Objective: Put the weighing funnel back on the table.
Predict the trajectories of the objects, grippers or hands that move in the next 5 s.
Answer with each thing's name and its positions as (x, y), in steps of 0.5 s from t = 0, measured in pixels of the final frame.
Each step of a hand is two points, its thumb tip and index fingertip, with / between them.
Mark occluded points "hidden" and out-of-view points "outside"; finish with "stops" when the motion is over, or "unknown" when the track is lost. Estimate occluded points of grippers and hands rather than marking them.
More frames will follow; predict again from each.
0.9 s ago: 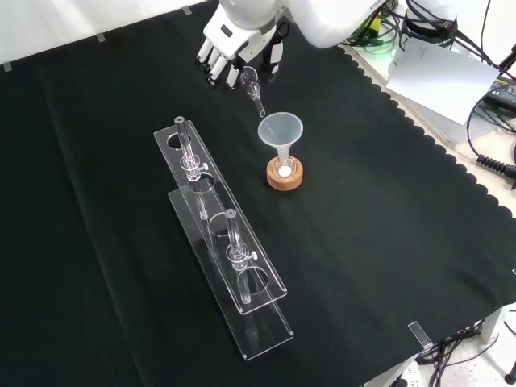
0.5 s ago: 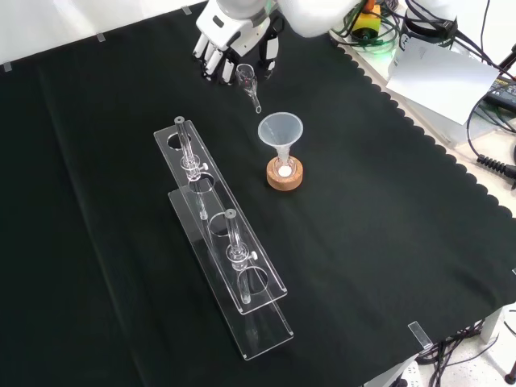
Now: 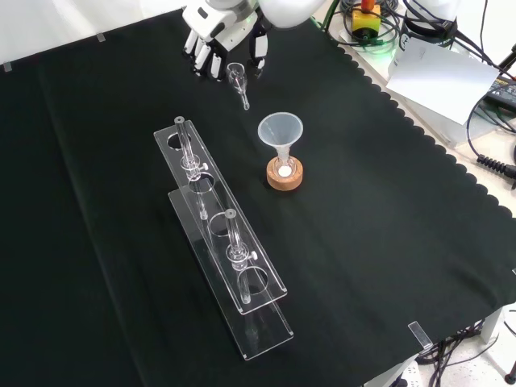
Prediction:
glass weighing funnel: (239, 83) (230, 95) (222, 103) (218, 111) (218, 122) (214, 129) (212, 133) (209, 137) (207, 140) stops
five-fingered robot hand: (257, 77)/(218, 81) (248, 89)/(210, 92) (239, 97)/(202, 100) (235, 106)/(198, 109) (234, 117)/(199, 119) (230, 124)/(197, 126) (227, 130)/(195, 131) (224, 134)/(193, 135) (222, 135)/(180, 134) (220, 131)/(164, 128) (221, 119)/(160, 123)

